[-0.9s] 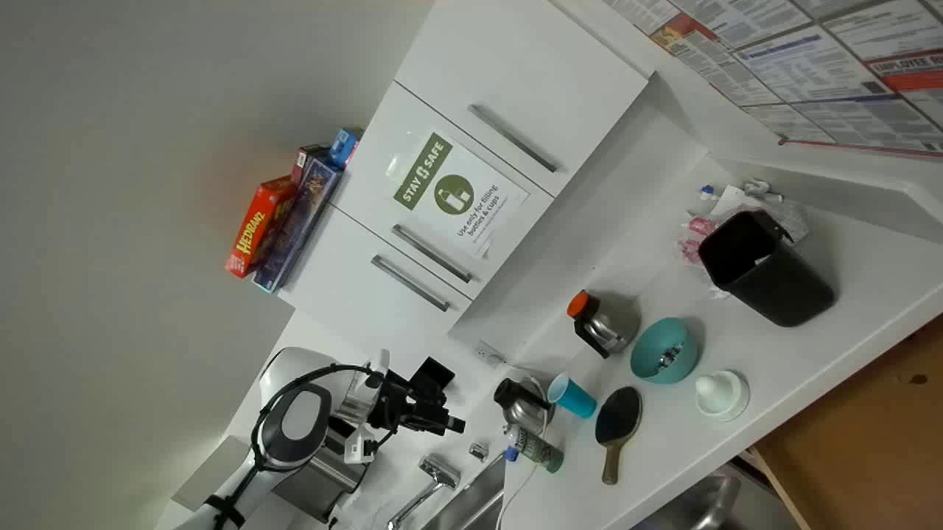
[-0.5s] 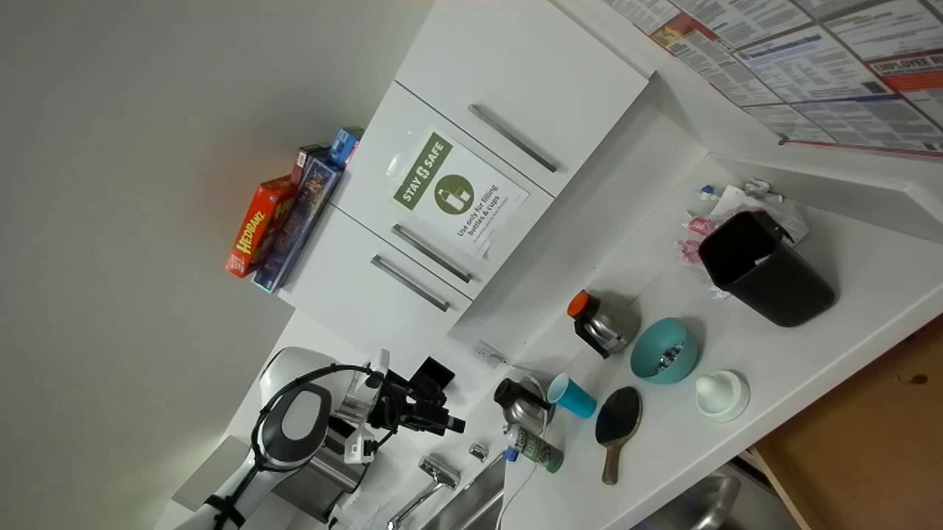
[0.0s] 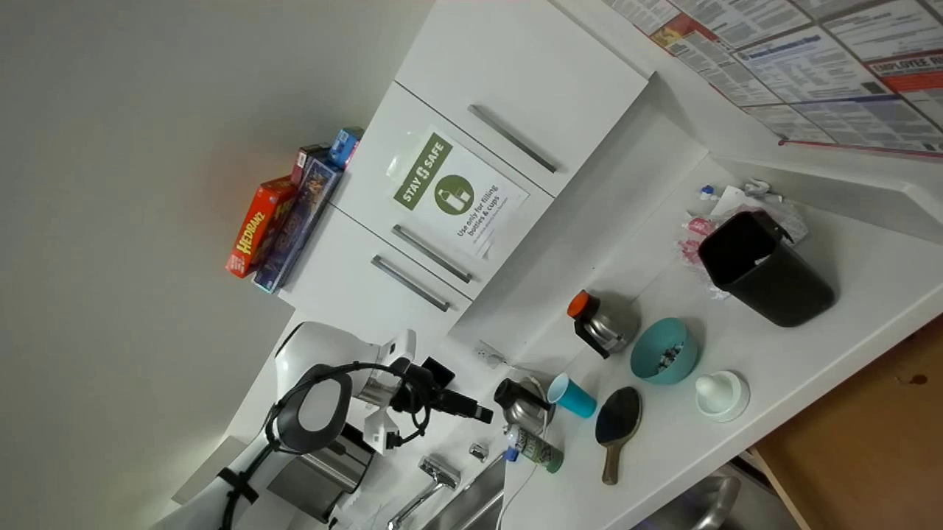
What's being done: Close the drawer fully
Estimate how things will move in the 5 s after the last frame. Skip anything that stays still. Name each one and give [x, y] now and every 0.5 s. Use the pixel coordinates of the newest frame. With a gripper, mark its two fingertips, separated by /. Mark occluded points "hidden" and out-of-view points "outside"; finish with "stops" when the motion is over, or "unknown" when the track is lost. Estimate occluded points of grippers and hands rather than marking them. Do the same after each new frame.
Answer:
gripper: [489, 415]/[467, 412] [574, 425]/[540, 406] [665, 474]/[615, 438] [696, 494]/[642, 451] [741, 495]/[680, 438] outside/[803, 489] outside outside outside outside outside

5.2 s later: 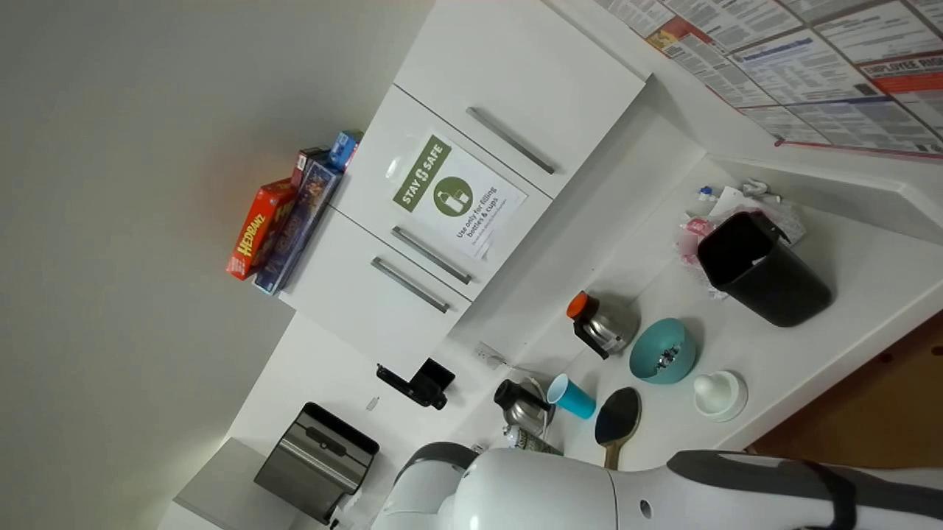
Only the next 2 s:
wooden drawer with white front: [884, 448] [876, 427] [869, 409] [860, 387] [860, 387]
gripper: outside [883, 517]/[882, 516] [811, 459]/[810, 458] [791, 440]/[791, 439] [791, 451]/[791, 450]

